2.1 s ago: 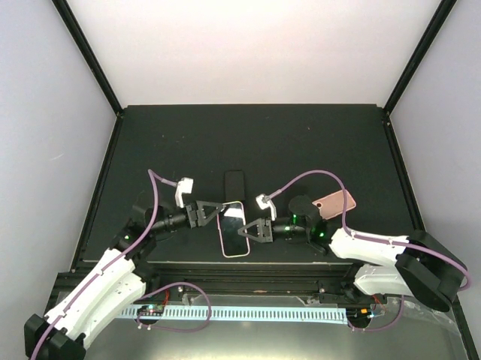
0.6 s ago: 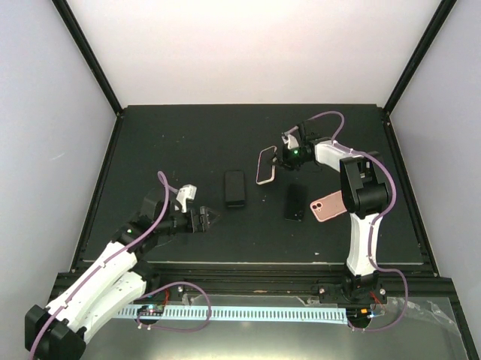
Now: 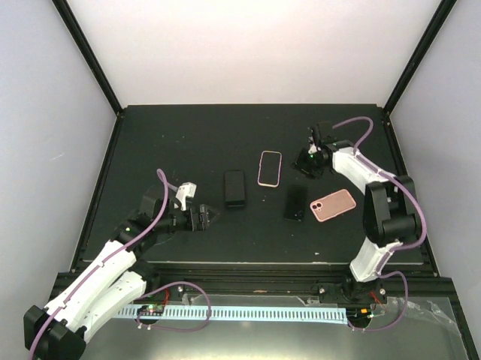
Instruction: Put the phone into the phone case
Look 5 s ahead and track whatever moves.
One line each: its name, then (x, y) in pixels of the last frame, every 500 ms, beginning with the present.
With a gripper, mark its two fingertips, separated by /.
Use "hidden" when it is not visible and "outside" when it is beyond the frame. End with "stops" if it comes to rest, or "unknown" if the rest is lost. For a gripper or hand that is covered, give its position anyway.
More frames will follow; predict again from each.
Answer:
pink phone case: (333, 205) (333, 205) (333, 205) (333, 205) (334, 202) (303, 208) (264, 222) (251, 230) stops
right gripper: (292, 165)/(298, 169) (319, 189)/(327, 199) (328, 198)/(336, 208) (329, 199)/(335, 207) (328, 196)/(334, 203) (295, 205)/(302, 210) (254, 219)/(261, 221) (239, 223)/(248, 224) (254, 213)/(267, 216) (276, 206)/(296, 210) (280, 204)/(304, 209)

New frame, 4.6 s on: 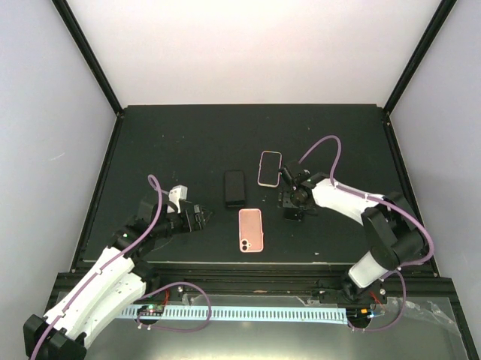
black phone: (295, 202) (295, 202) (295, 202) (294, 201) (276, 195) (252, 204) (239, 220) (238, 222) (237, 219) (233, 215) (225, 216)
left gripper: (213, 211)/(211, 216) (213, 211)/(211, 216) (213, 211)/(211, 216) (213, 211)/(211, 216) (214, 205)/(212, 209) (225, 202)/(223, 205) (227, 203)/(225, 206) (224, 203)/(222, 207) (223, 203)/(220, 208) (217, 203)/(215, 209) (213, 209)/(210, 216)
right gripper: (280, 205)/(302, 209) (280, 204)/(305, 209) (281, 204)/(304, 208) (282, 204)/(303, 207) (269, 205)/(288, 203) (247, 215)/(264, 208) (236, 230)/(251, 220) (235, 231)/(250, 222) (235, 227)/(249, 218) (230, 230)/(241, 216) (224, 232)/(232, 216)

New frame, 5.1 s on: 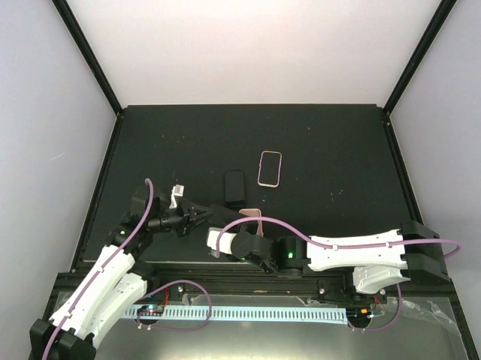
black phone: (223, 217) (221, 218) (219, 218) (248, 218) (256, 207) (255, 221) (253, 230) stops
left gripper: (213, 211)/(209, 218) (209, 212)/(207, 219) (206, 212)/(204, 221) (209, 202)/(206, 221) (212, 209)/(209, 215) (218, 216)/(215, 222) (224, 224)/(222, 228) (233, 229)/(231, 232) (241, 232)/(238, 236) (244, 234)/(241, 237) (246, 236)/(243, 239)
right gripper: (222, 232)/(230, 217) (222, 234)/(228, 219) (220, 234)/(227, 220) (239, 224)/(254, 213) (253, 214)/(264, 205) (255, 218)/(263, 217) (257, 222)/(261, 226) (255, 222)/(260, 228) stops

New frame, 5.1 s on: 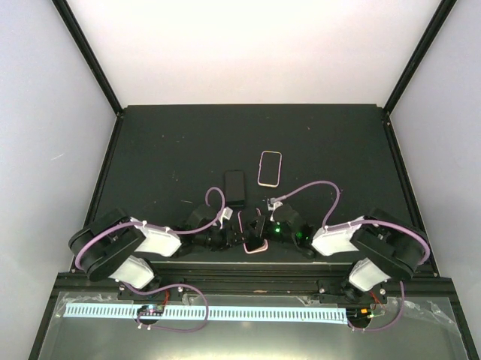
pink phone case: (253, 230) (254, 230) (253, 230) (252, 230) (251, 230) (247, 231) (241, 234) (237, 236) (234, 237) stops
black phone: (253, 229) (254, 229) (253, 229) (252, 229) (251, 229) (247, 231) (241, 233) (237, 235) (234, 236) stops
left gripper: (247, 236)/(244, 239) (247, 236)/(243, 239) (247, 234)/(244, 237) (244, 233)/(242, 237) (242, 232)/(239, 236) (239, 232)/(236, 236) (236, 233)/(233, 237) (232, 235)/(229, 238) (228, 236)/(225, 240) stops
right gripper: (251, 224)/(257, 229) (255, 222)/(259, 232) (254, 222)/(259, 232) (253, 223)/(257, 231) (252, 223)/(256, 231) (249, 223)/(253, 230) (244, 223)/(248, 228) (238, 222)/(245, 229) (234, 222)/(242, 230) (240, 225)/(246, 230) (231, 224)/(239, 229)

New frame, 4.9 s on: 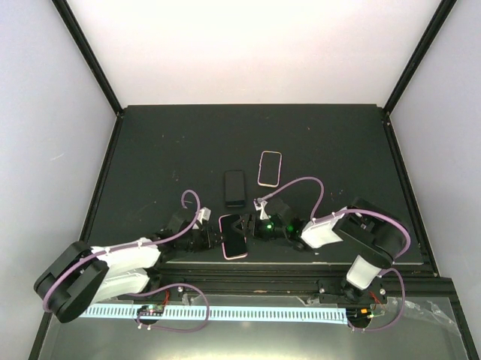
pink phone case: (233, 237) (229, 236) (227, 235) (226, 235) (226, 236) (227, 236) (230, 228) (232, 220) (234, 226) (235, 231) (235, 230)
black phone: (233, 236) (229, 235) (227, 234) (226, 234) (226, 235) (227, 235) (230, 227) (232, 220) (234, 226) (235, 231) (235, 230)
left gripper: (225, 236)/(222, 240) (223, 236)/(221, 240) (221, 236)/(220, 240) (222, 236)/(219, 241) (222, 235)/(220, 240) (222, 234)/(220, 239) (225, 226)/(223, 229) (225, 220)/(223, 223) (226, 226)/(224, 229) stops
right gripper: (232, 224)/(240, 229) (228, 223)/(236, 229) (227, 224)/(234, 229) (227, 227)/(234, 231) (228, 228)/(234, 232) (231, 229)/(236, 232) (235, 223)/(238, 226) (237, 217)/(240, 220) (236, 211)/(239, 214) (235, 206)/(238, 209) (236, 206)/(239, 209)

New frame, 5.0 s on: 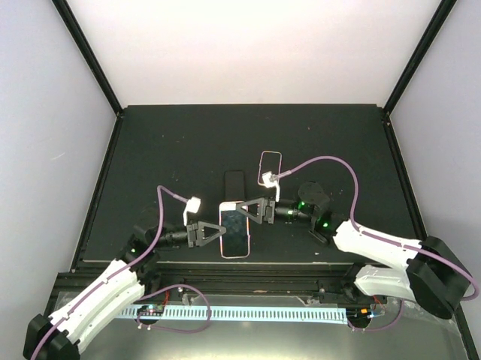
pink phone case: (234, 229) (229, 206) (228, 203) (231, 200) (233, 198) (235, 200) (251, 203) (261, 218) (261, 218) (265, 217) (265, 217)
black phone: (234, 229) (229, 206) (228, 203) (231, 200) (233, 198) (235, 200) (251, 203) (261, 218) (261, 217) (265, 216) (265, 216)
left gripper: (226, 229)/(224, 232) (222, 208)/(221, 211) (221, 203)/(219, 206) (225, 209)/(223, 212) (227, 213)/(224, 217) (226, 214)/(224, 218) (223, 212)/(221, 217) (220, 214)/(217, 219) (215, 211)/(212, 217) (205, 200)/(201, 209) (201, 194)/(196, 203)
right gripper: (236, 206)/(239, 209) (238, 220)/(240, 223) (238, 223)/(240, 225) (238, 220)/(241, 222) (239, 218)/(241, 221) (241, 218)/(244, 222) (256, 220)/(258, 224) (264, 233)/(268, 236) (261, 226)/(267, 232) (268, 203)/(274, 212) (277, 196)/(282, 205)

